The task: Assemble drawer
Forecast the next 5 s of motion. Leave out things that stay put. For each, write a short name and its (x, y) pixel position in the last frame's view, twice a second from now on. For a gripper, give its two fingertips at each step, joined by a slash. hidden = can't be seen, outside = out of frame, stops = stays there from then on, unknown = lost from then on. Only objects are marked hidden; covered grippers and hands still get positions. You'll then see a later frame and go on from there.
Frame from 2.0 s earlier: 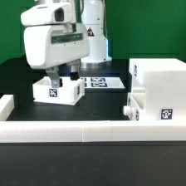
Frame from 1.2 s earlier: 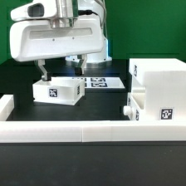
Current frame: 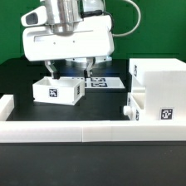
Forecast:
white drawer with knob: (59, 90) (59, 90) (59, 90) (60, 91) (65, 91) (66, 90) (77, 87) (82, 85) (88, 86) (98, 88) (106, 89)
gripper: (58, 79)/(84, 78) (63, 84)/(88, 84) (69, 94)/(94, 93) (75, 95)/(100, 95) (85, 95)/(89, 95) (88, 93)/(90, 93) (99, 86)/(100, 85) (100, 83)/(102, 83) (98, 82)/(99, 81) (95, 84)/(96, 83) (93, 86)/(93, 85)

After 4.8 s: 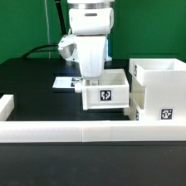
white drawer with knob: (105, 89) (108, 89) (109, 89) (109, 90) (110, 90) (113, 91) (116, 92) (119, 92) (123, 92) (125, 92) (126, 92)
gripper: (94, 86)/(94, 85) (92, 86)/(92, 85) (94, 87)/(93, 86) (93, 89)/(93, 88) (94, 89)/(93, 89) (97, 90)/(97, 89) (100, 91)/(99, 90) (103, 90)/(103, 90) (107, 90)/(107, 90) (110, 90)/(110, 89) (109, 91)/(108, 89)

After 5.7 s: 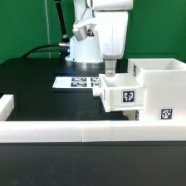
white drawer with knob: (125, 92) (125, 92) (125, 92) (125, 92) (125, 92) (125, 92) (131, 92) (146, 92) (155, 92) stops
gripper: (110, 77)/(108, 68) (91, 61)/(90, 53) (88, 73)/(86, 63) (80, 88)/(79, 76) (84, 98)/(82, 85) (92, 100)/(90, 86) (101, 100)/(98, 87) (122, 100)/(116, 86) (130, 100)/(124, 86) (124, 101)/(118, 86) (96, 95)/(94, 80)

